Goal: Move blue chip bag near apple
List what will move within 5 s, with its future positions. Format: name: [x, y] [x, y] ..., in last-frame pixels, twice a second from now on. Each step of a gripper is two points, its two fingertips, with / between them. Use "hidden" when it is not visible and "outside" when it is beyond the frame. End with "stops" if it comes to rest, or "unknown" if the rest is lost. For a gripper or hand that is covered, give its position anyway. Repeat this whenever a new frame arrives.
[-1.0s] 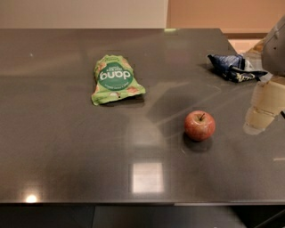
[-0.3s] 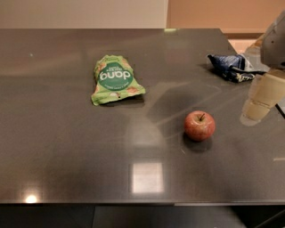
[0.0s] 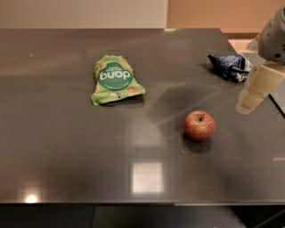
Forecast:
robot gripper: [243, 111]/[248, 47] [237, 98]/[252, 45] [233, 90]/[255, 45] [231, 84]/[256, 47] [227, 77]/[255, 47] [223, 70]/[254, 47] [219, 67]/[251, 47] [217, 67]/[249, 48] [216, 68]/[248, 49] [218, 69]/[242, 56] [223, 70]/[231, 64]

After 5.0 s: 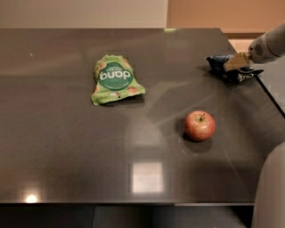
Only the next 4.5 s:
blue chip bag: [233, 69] [233, 65] [231, 63] [226, 68] [222, 77] [216, 84] [211, 87] [207, 90] [204, 91] [206, 99]
robot gripper: [223, 70]/[231, 64] [226, 66]/[230, 62] [225, 64]/[228, 61] [221, 70]/[224, 66] [217, 79]/[220, 75] [212, 85]/[214, 82] [207, 89]/[210, 85] [203, 92]/[206, 88] [200, 93]/[203, 89] [199, 97]/[221, 77]

